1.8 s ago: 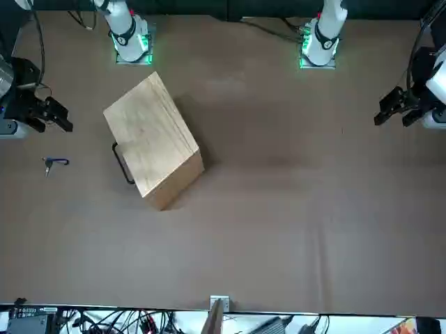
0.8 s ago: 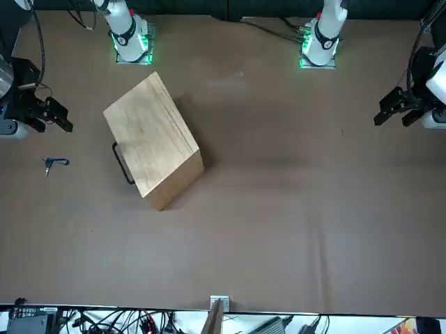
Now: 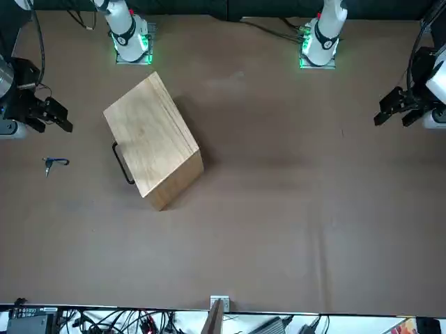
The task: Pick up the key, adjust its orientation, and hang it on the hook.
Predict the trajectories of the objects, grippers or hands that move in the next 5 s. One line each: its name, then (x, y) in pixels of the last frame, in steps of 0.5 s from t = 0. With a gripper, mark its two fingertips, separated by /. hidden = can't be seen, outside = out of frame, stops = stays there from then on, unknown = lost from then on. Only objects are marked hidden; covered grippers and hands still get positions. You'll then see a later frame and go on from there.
left gripper: (71, 129)/(43, 130) (65, 135)/(38, 134) (59, 141)/(33, 138) (43, 143)/(20, 142) (22, 145)/(3, 147) (8, 149)/(3, 126) (13, 160)/(16, 133) (29, 166)/(33, 141) (45, 169)/(49, 146) (55, 171)/(58, 149) (59, 171)/(62, 150)

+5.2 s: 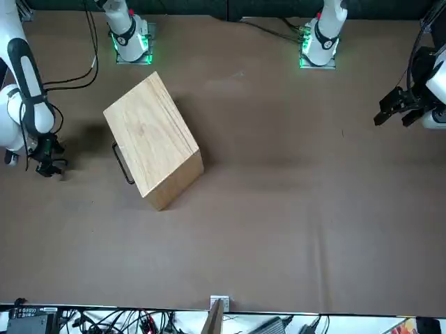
key with blue carabiner: (54, 164) (54, 164) (54, 164) (54, 164) (54, 164) (54, 164) (54, 164) (53, 165) (50, 165) (46, 165) (45, 168)
left gripper: (61, 172)/(63, 151) (63, 171)/(66, 151) (63, 169)/(66, 154) (61, 166)/(66, 158) (61, 166)/(66, 159) (61, 166)/(66, 159) (64, 165)/(68, 161) (62, 165)/(65, 162) (59, 165)/(62, 161) (54, 164)/(56, 160) (52, 166)/(54, 162)

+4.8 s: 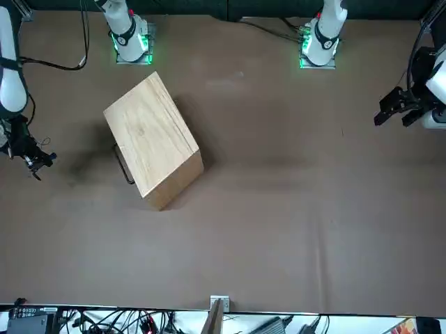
key with blue carabiner: (43, 166) (47, 173) (55, 182) (63, 189) (78, 201) (94, 207) (111, 208) (123, 206) (129, 203) (133, 201) (135, 200)
left gripper: (50, 164)/(52, 160) (54, 169)/(56, 166) (62, 175)/(63, 170) (67, 180)/(68, 175) (74, 193)/(77, 188) (87, 201)/(91, 197) (102, 205)/(106, 200) (113, 203)/(115, 199) (119, 202)/(121, 197) (123, 199)/(125, 194) (125, 198)/(127, 193)

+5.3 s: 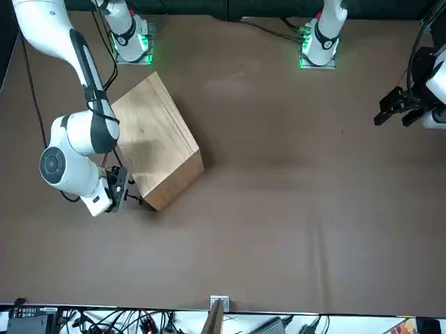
key with blue carabiner: (136, 199) (137, 199) (137, 198) (137, 198) (138, 198) (140, 198) (146, 203) stops
left gripper: (126, 198)/(128, 192) (127, 197)/(129, 192) (128, 197)/(130, 191) (128, 197)/(130, 191) (128, 198)/(131, 191) (127, 202)/(132, 188) (121, 210)/(131, 182) (113, 210)/(123, 183) (105, 211)/(115, 183) (96, 195)/(99, 175) (87, 162)/(74, 159)

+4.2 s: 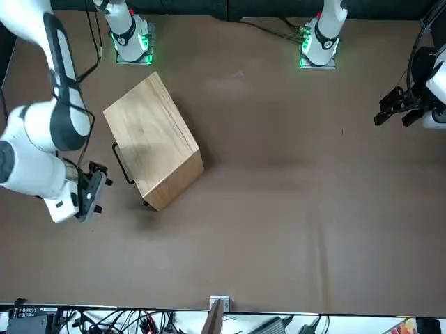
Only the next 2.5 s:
left gripper: (101, 211)/(111, 183) (92, 178)/(87, 167) (82, 146)/(62, 151) (74, 126)/(47, 133) (69, 117)/(41, 118) (70, 116)/(43, 117)

